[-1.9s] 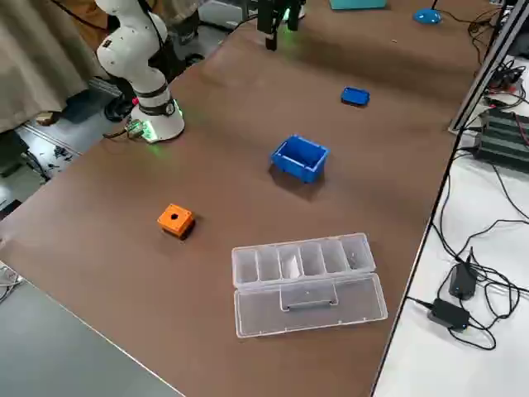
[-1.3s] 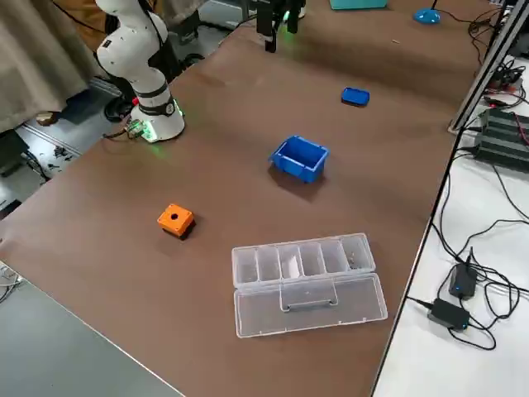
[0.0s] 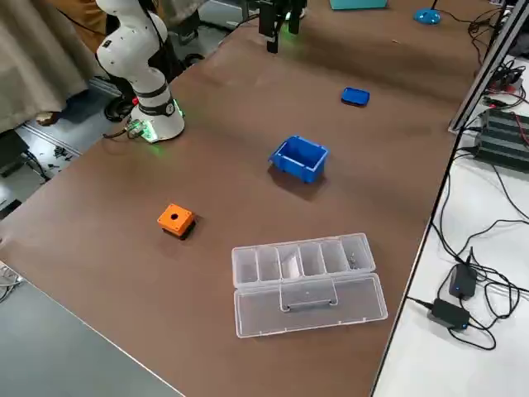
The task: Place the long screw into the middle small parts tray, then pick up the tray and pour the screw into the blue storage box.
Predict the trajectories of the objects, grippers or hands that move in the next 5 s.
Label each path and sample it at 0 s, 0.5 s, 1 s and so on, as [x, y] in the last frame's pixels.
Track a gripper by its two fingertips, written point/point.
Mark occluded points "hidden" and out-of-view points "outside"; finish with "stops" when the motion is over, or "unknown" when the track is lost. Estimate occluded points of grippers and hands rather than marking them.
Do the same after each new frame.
right gripper: outside [409, 3]/[412, 3] [404, 23]/[406, 21] [400, 34]/[403, 32] [397, 40]/[400, 38] [396, 44]/[399, 41] [396, 43]/[399, 41] [397, 43]/[399, 41] [396, 43]/[398, 41] [393, 42]/[396, 40] [391, 41]/[393, 39]

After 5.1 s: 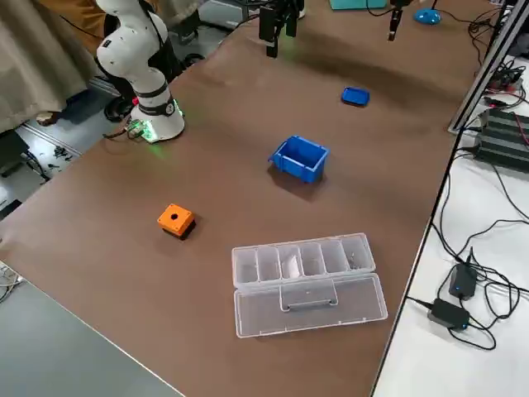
long screw: [390, 40] [378, 60] [366, 80] [361, 88] [358, 92] [354, 97] stops
left gripper: [272, 56]/[291, 36] [272, 57]/[291, 36] [271, 57]/[291, 36] [281, 61]/[298, 41] [293, 66]/[306, 46] [305, 71]/[315, 52] [322, 79]/[330, 60] [341, 88]/[348, 69] [347, 94]/[354, 75] [344, 97]/[353, 79] [343, 99]/[352, 83]
right gripper: [390, 41]/[393, 39] [378, 60]/[381, 59] [366, 80]/[369, 79] [370, 70]/[373, 68] [379, 52]/[381, 49] [387, 33]/[389, 30] outside outside outside outside outside

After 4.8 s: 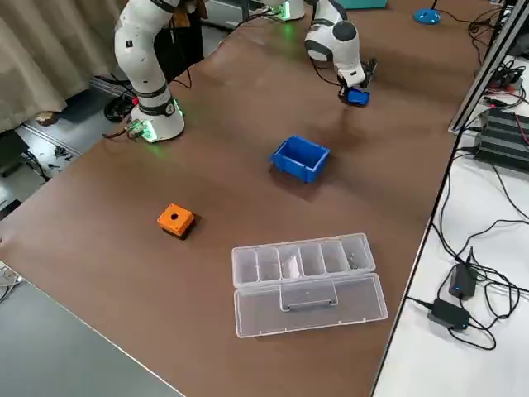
small blue parts tray: [355, 97] [355, 97] [355, 97] [355, 97] [356, 97] [358, 97] [359, 97] [362, 94] [370, 86] hidden hidden
left gripper: [343, 98]/[352, 82] [344, 100]/[353, 84] [345, 102]/[354, 86] [345, 103]/[353, 89] [347, 102]/[353, 91] [349, 102]/[354, 92] [350, 102]/[355, 94] [354, 98]/[358, 91] [361, 89]/[366, 83] [342, 109]/[347, 103] [323, 129]/[327, 123]

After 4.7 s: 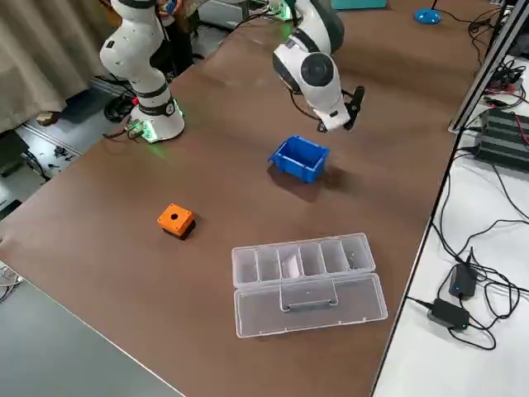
small blue parts tray: hidden hidden [307, 156] [306, 156] [306, 156] [305, 156] [304, 155] [303, 151] [301, 147] [299, 144] [300, 136]
left gripper: [332, 120]/[336, 113] [317, 135]/[321, 129] [302, 151]/[306, 144] [301, 153]/[305, 147] [303, 152]/[307, 147] [304, 152]/[308, 146] [304, 151]/[308, 145] [305, 146]/[308, 141] [302, 142]/[305, 136] [299, 138]/[303, 132] [300, 130]/[303, 124]

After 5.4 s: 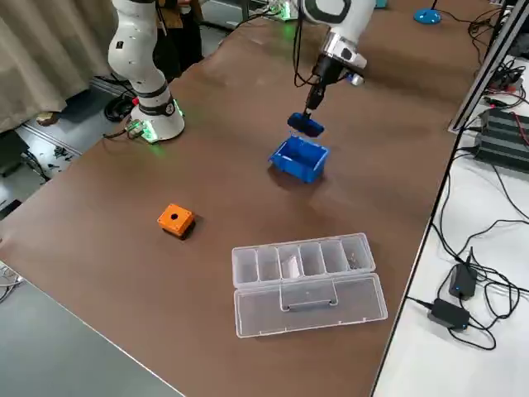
small blue parts tray: [306, 125] [328, 103] [351, 80] [364, 71] [361, 80] [359, 89] stops
left gripper: [304, 119]/[308, 113] [324, 100]/[328, 94] [344, 81]/[348, 74] [355, 73]/[360, 66] [353, 83]/[358, 74] [351, 92]/[356, 83] [342, 92]/[348, 81] [328, 87]/[335, 71] [313, 81]/[322, 62] [298, 73]/[310, 53] [281, 64]/[298, 43]

